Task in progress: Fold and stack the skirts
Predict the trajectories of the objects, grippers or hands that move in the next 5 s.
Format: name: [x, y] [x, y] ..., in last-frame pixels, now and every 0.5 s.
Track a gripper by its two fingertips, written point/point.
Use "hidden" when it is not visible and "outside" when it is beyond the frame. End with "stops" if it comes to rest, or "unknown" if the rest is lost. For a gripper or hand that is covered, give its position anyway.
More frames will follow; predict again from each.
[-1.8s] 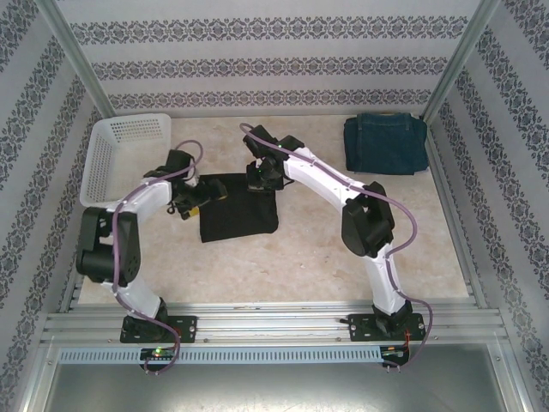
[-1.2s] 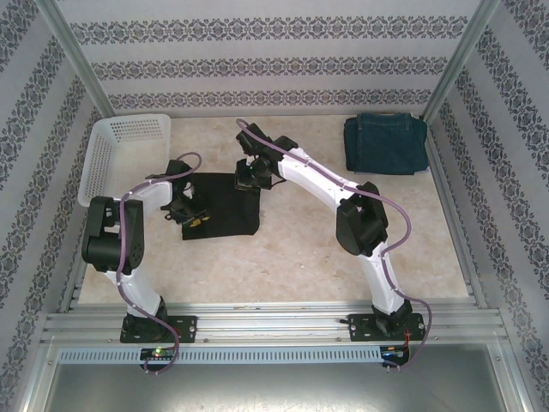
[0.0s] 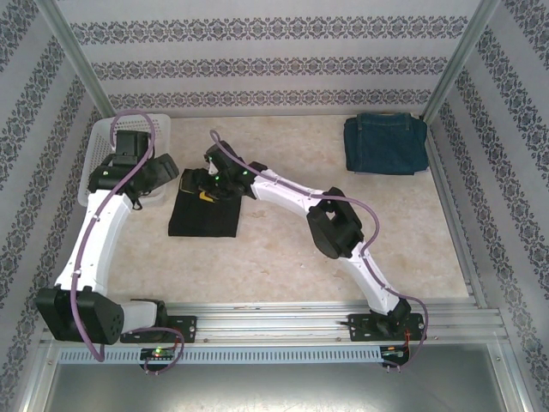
folded black skirt: [207, 204] [208, 204] [219, 206] [245, 216] [249, 218] [253, 221] [253, 211] [250, 203] [254, 206] [261, 206] [268, 207]
robot's left gripper: [143, 182]/[168, 169] [184, 202]/[199, 193] [208, 217]/[219, 213] [219, 201]/[237, 198] [217, 221]/[232, 216] [220, 222]/[231, 217] [221, 200]/[221, 200] [216, 196]/[216, 196] [218, 196]/[218, 196] [219, 205]/[220, 205] [217, 200]/[236, 192]
robot's right gripper: [185, 188]/[201, 196] [218, 166]/[234, 175] [243, 200]/[243, 201] [266, 199]/[279, 203] [261, 201]/[274, 198] [254, 208]/[262, 206] [260, 188]/[261, 188] [253, 179]/[253, 179] [263, 188]/[264, 188] [273, 205]/[274, 205] [267, 189]/[268, 189]

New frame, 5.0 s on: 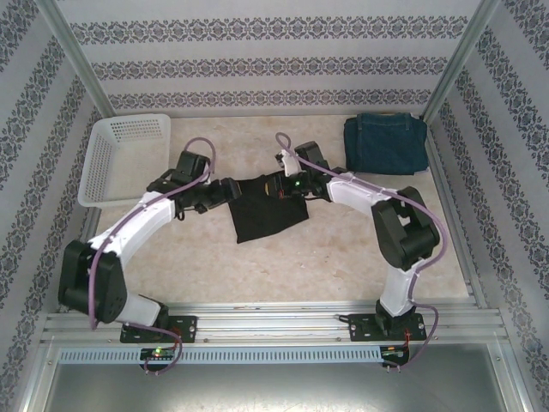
folded black skirt: [268, 207] [268, 208] [268, 209] [266, 209] [267, 209] [268, 208] [268, 201] [269, 194] [269, 193] [269, 192] [273, 185]
robot's left gripper: [217, 201]/[236, 193] [231, 201]/[242, 196] [236, 200]/[245, 196] [235, 185]/[236, 185] [237, 187]/[238, 187] [238, 199]/[239, 199] [239, 187]/[240, 187] [226, 182]/[249, 175] [245, 187]/[267, 178] [248, 197]/[269, 186] [245, 197]/[266, 186]
robot's right gripper: [267, 189]/[268, 189] [271, 197]/[272, 197] [271, 195]/[272, 195] [276, 190]/[277, 190] [278, 189]/[278, 189] [277, 194]/[278, 194] [278, 186]/[279, 186] [289, 180]/[305, 184] [288, 191]/[310, 203] [286, 197]/[294, 202] [292, 187]/[293, 187]

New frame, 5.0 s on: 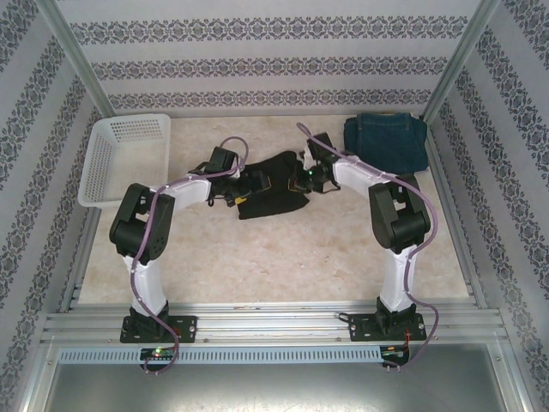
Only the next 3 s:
folded black skirt: [273, 185] [311, 163] [353, 148] [387, 140] stops
robot's left gripper: [245, 197]/[266, 186] [217, 197]/[240, 184] [210, 202]/[234, 189] [200, 204]/[225, 191] [192, 203]/[218, 190] [140, 210]/[171, 197] [129, 222]/[158, 210]
robot's right gripper: [292, 188]/[293, 188] [328, 146]/[329, 146] [378, 131]/[378, 131] [416, 138]/[416, 138] [409, 133]/[439, 136] [408, 155]/[436, 170] [376, 196]/[403, 207]

